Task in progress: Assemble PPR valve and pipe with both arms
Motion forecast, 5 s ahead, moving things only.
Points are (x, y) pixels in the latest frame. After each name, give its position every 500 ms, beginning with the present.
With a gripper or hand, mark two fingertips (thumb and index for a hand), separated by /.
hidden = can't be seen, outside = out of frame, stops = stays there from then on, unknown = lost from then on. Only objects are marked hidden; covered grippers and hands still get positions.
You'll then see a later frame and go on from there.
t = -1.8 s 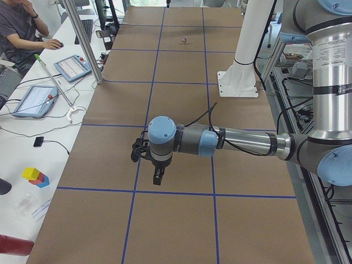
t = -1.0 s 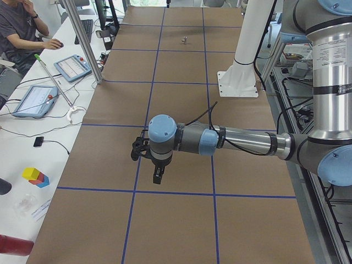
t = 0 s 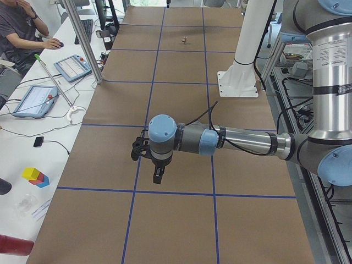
hand on the left: (20, 5)/(16, 2) (21, 5)/(16, 2) (21, 5)/(16, 2) (21, 6)/(17, 2) (21, 6)/(17, 2) (21, 6)/(17, 2) (22, 6)/(18, 2) (23, 5)/(20, 1) (23, 5)/(21, 0) (26, 10)/(24, 7) (35, 27)/(36, 30)
robot's left gripper: (159, 180)/(164, 161) (159, 180)/(164, 160) (159, 178)/(164, 159) (158, 170)/(163, 151) (160, 149)/(164, 132) (162, 137)/(164, 121) (167, 125)/(169, 112) (174, 125)/(176, 113) (176, 129)/(178, 117) (177, 132)/(178, 120) (179, 131)/(180, 120)

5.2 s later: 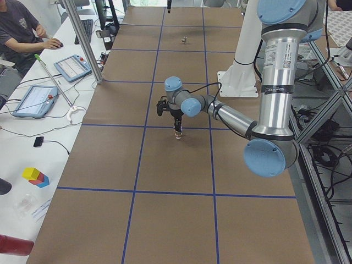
white and brass PPR valve: (178, 132) (178, 132) (178, 132) (178, 132) (177, 123) (173, 106) (170, 89) (167, 82) (163, 78) (159, 75) (158, 75)
hand on the left: (39, 33)/(40, 37) (15, 35)/(11, 39) (7, 35)/(2, 40) (10, 34)/(4, 39) (10, 33)/(5, 37) (8, 33)/(3, 36) (6, 32)/(1, 35) (7, 32)/(2, 35) (9, 32)/(4, 35) stops
robot's left gripper: (179, 131)/(180, 121) (179, 132)/(180, 121) (179, 133)/(180, 123) (179, 132)/(180, 124) (179, 130)/(180, 125) (177, 118)/(177, 113) (172, 89)/(172, 85) (165, 73)/(165, 69) (160, 69)/(160, 66) (159, 72)/(159, 68) (159, 73)/(159, 70)

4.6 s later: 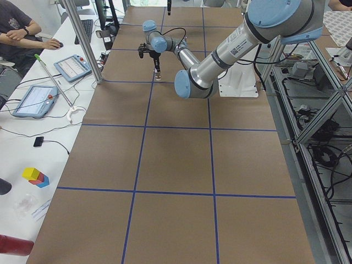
hand on the left: (12, 31)/(7, 35) (12, 31)/(6, 35) (12, 31)/(6, 35) (12, 31)/(6, 35) (12, 31)/(6, 35) (12, 31)/(6, 35) (12, 31)/(6, 35) (12, 31)/(6, 35) (12, 31)/(6, 35) (15, 32)/(11, 36) (27, 36)/(27, 40)
robot's left gripper: (159, 72)/(159, 69) (159, 73)/(159, 70) (159, 74)/(159, 71) (160, 75)/(160, 72) (160, 75)/(160, 71) (160, 76)/(160, 70) (161, 73)/(161, 66) (162, 83)/(162, 75) (163, 96)/(164, 87) stops
robot's right gripper: (170, 15)/(170, 11) (170, 15)/(170, 11) (170, 15)/(170, 11) (169, 15)/(170, 11) (169, 15)/(170, 11) (169, 15)/(170, 11) (170, 17)/(171, 12) (174, 25)/(174, 20) (181, 31)/(181, 27) (185, 37)/(185, 32) (185, 40)/(185, 35)

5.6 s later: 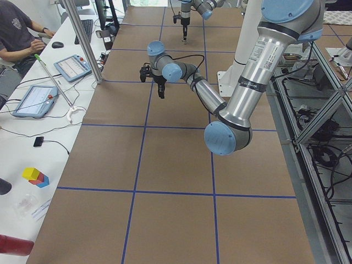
small metal pipe fitting: (185, 40) (180, 38) (176, 37) hidden hidden hidden hidden hidden hidden hidden hidden
hand on the left: (40, 41)/(46, 45) (36, 49)/(41, 52) (32, 56)/(37, 59) stops
robot's left gripper: (163, 98)/(164, 89) (163, 98)/(164, 89) (163, 99)/(163, 90) (161, 109)/(162, 99) stops
robot's right gripper: (185, 40)/(185, 37) (186, 39)/(186, 38) (176, 38)/(177, 36) (160, 46)/(161, 44) (153, 59)/(155, 57) (156, 66)/(157, 64) stops

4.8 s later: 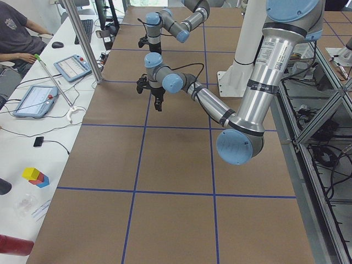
robot's left gripper: (160, 111)/(162, 102) (160, 111)/(162, 102) (160, 111)/(162, 101) (160, 110)/(162, 101) (160, 110)/(162, 100) (161, 109)/(162, 100) (161, 108)/(163, 99) (160, 108)/(162, 99) (155, 122)/(159, 112) (149, 152)/(156, 137) (147, 171)/(153, 152)
robot's right gripper: (156, 68)/(158, 66) (157, 68)/(158, 66) (157, 69)/(158, 67) (157, 69)/(158, 67) (157, 70)/(159, 67) (157, 70)/(159, 67) (156, 69)/(159, 65) (158, 54)/(162, 49) (159, 35)/(161, 30) (165, 16)/(165, 11) (170, 8)/(169, 4)

